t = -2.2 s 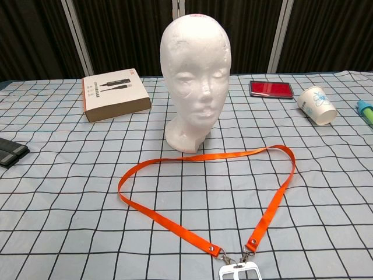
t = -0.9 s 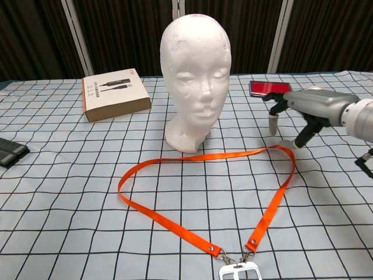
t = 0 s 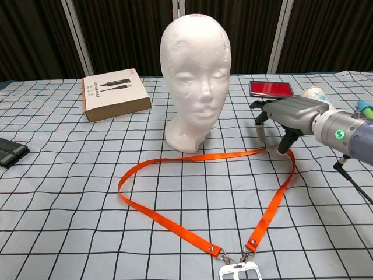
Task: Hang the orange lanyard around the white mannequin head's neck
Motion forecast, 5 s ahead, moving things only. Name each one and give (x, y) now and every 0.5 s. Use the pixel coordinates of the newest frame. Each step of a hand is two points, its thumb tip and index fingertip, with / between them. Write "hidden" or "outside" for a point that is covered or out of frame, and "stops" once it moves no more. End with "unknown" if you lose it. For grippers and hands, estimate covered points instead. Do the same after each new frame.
orange lanyard with badge holder: (216, 205) (217, 206) (217, 204) (217, 202) (217, 200) (217, 200) (218, 199) (218, 199) (216, 195) (205, 172) (194, 129)
left robot hand: outside outside outside (37, 120)/(45, 96) (113, 148)/(122, 131) (144, 163)/(150, 150) (148, 161)/(153, 155) (149, 160)/(152, 157) (138, 152)/(140, 150) (109, 108)/(111, 105) (97, 45)/(98, 41)
right robot hand: (267, 149)/(262, 142) (275, 150)/(270, 145) (274, 147)/(272, 143) (274, 141)/(272, 138) (274, 136)/(273, 132) (274, 134)/(273, 130) (275, 133)/(274, 129) (275, 133)/(274, 129) (277, 128)/(274, 125) (277, 94)/(273, 90) (270, 33)/(267, 29)

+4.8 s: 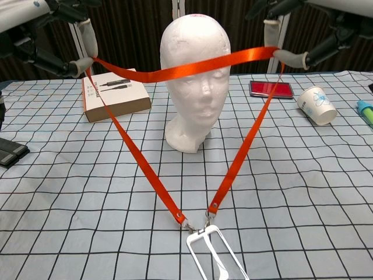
orange lanyard with badge holder: (195, 147) (192, 101) (196, 82) (198, 84) (207, 111) (213, 126) (214, 129) stops
left robot hand: (92, 60)/(94, 57) (104, 22)/(105, 18) (109, 13)/(109, 9) (122, 12)/(121, 9) (129, 30)/(130, 2) (105, 39)/(110, 0) (22, 65)/(30, 2) outside outside outside outside
right robot hand: (274, 53)/(271, 49) (263, 4)/(261, 0) (276, 0)/(273, 0) (270, 5)/(270, 1) (269, 28)/(264, 0) (290, 18)/(274, 0) (351, 16)/(307, 26) (305, 103)/(263, 117) (244, 143)/(211, 156) (238, 158)/(207, 171) (235, 166)/(203, 179)

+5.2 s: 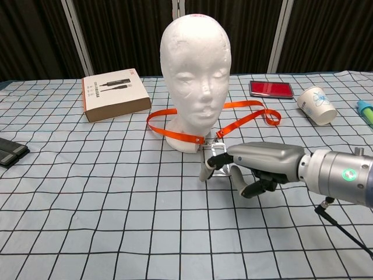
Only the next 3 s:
orange lanyard with badge holder: (214, 129) (214, 130) (213, 136) (211, 146) (210, 151) stops
right robot hand: (234, 167)/(202, 180) (234, 160)/(204, 173) (234, 172)/(204, 186) (239, 192)/(205, 210) (255, 193)/(214, 213) (276, 178)/(226, 198) (372, 73)/(354, 68)

